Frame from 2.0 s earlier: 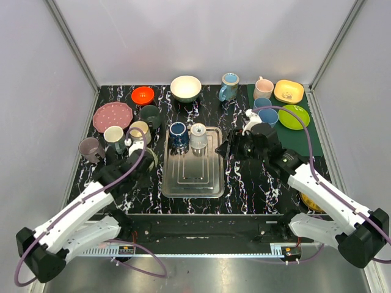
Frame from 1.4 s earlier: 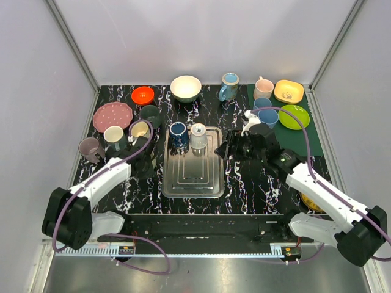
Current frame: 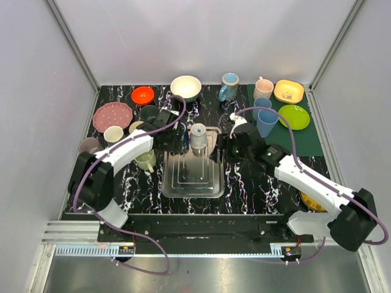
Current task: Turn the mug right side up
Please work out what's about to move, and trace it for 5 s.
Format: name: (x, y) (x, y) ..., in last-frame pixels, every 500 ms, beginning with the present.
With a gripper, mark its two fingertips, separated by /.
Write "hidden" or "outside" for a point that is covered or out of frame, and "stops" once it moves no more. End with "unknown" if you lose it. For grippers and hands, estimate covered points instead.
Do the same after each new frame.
dark blue mug: (178, 134) (179, 136) (181, 133) (183, 130) (190, 120) (217, 123) (220, 127) (220, 127) (230, 120) (238, 113) (237, 113)
robot's left gripper: (163, 148)/(179, 150) (169, 138)/(182, 141) (174, 143)/(177, 144) (171, 146)/(173, 147) (187, 135)/(189, 135) (214, 140)/(215, 140) (216, 146)/(216, 146) (216, 147)/(216, 147) (217, 153)/(219, 157) (182, 137)/(192, 138) (176, 150)/(189, 149)
robot's right gripper: (210, 156)/(224, 155) (217, 158)/(231, 156) (217, 160)/(231, 158) (218, 162)/(231, 160) (210, 160)/(221, 159) (214, 153)/(220, 150) (215, 150)/(218, 147) (217, 148)/(219, 146) (222, 144)/(222, 143) (239, 132)/(240, 132) (235, 124)/(237, 124)

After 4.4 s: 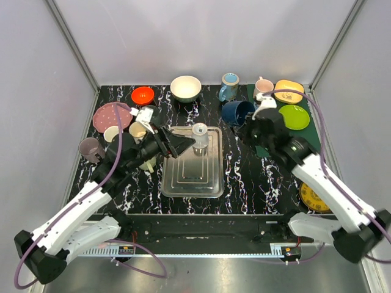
white footed mug: (200, 136) (200, 136) (200, 136) (200, 136) (200, 136) (200, 136) (199, 138) (198, 141) (197, 145) stops
robot's left gripper: (186, 137)/(195, 139) (176, 148)/(189, 148) (172, 154)/(189, 152) (171, 153)/(191, 152) (168, 146)/(188, 144) (166, 141)/(183, 137) (177, 131)/(189, 128) (183, 120)/(193, 117) (191, 132)/(198, 130) (187, 133)/(194, 131) (184, 134)/(188, 132)
robot's right gripper: (239, 132)/(240, 132) (234, 126)/(235, 126) (239, 122)/(240, 122) (233, 118)/(243, 118) (199, 121)/(214, 119) (196, 120)/(213, 119) (210, 130)/(219, 130) (212, 137)/(220, 138) (207, 138)/(213, 139) (205, 137)/(209, 138) (203, 150)/(206, 150)

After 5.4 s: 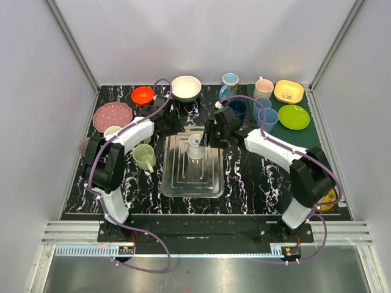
white footed mug: (195, 146) (196, 146) (196, 146) (196, 146) (199, 145) (200, 145) (203, 143) stops
robot's left gripper: (177, 133)/(184, 130) (166, 134)/(173, 131) (164, 133)/(170, 130) (165, 133)/(171, 130) (166, 137)/(172, 134) (168, 139)/(175, 135) (167, 141)/(176, 137) (165, 141)/(173, 136) (161, 143)/(169, 137) stops
robot's right gripper: (201, 144)/(211, 145) (202, 133)/(207, 136) (201, 137)/(206, 140) (202, 140)/(202, 140) (204, 137)/(204, 137) (206, 136)/(206, 136) (206, 134)/(213, 133) (214, 137)/(223, 140) (203, 132)/(209, 139) (205, 136)/(211, 142) (206, 139)/(210, 143)

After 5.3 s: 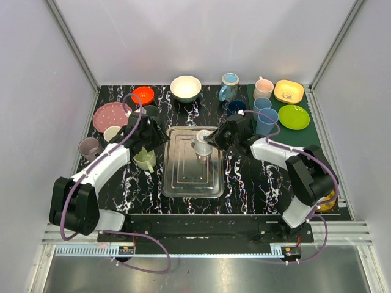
white footed mug: (203, 143) (202, 141) (200, 139) (202, 140) (204, 140) (204, 140) (205, 140) (205, 139) (202, 129) (196, 117) (216, 125)
robot's left gripper: (160, 144)/(169, 139) (160, 144)/(169, 139) (160, 146)/(170, 141) (162, 149)/(175, 145) (172, 144)/(187, 144) (187, 139)/(198, 148) (192, 138)/(200, 146) (196, 142)/(199, 145) (195, 145)/(196, 146) (192, 128)/(193, 129) (217, 143)/(217, 143)
robot's right gripper: (205, 138)/(208, 142) (206, 138)/(206, 138) (204, 133)/(204, 133) (205, 135)/(213, 135) (219, 124)/(230, 124) (224, 148)/(234, 148) (226, 149)/(236, 149) (227, 152)/(236, 152) (226, 154)/(235, 153) (223, 155)/(233, 154) (216, 150)/(222, 148)

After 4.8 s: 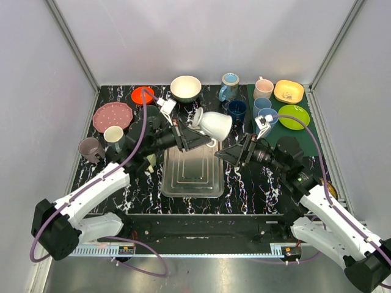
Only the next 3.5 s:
white footed mug: (213, 125) (221, 126) (219, 124) (228, 120) (239, 119) (242, 146) (243, 135) (241, 134)
robot's left gripper: (210, 137)/(210, 137) (220, 141)/(220, 141) (219, 139)/(220, 139) (218, 147)/(220, 148) (194, 144)/(202, 145) (172, 156)/(186, 154) (172, 159)/(186, 157) (171, 160)/(187, 159)
robot's right gripper: (216, 153)/(223, 152) (218, 146)/(221, 144) (218, 143)/(218, 143) (219, 144)/(219, 144) (239, 136)/(241, 136) (244, 157)/(246, 157) (244, 144)/(246, 145) (236, 133)/(251, 135)

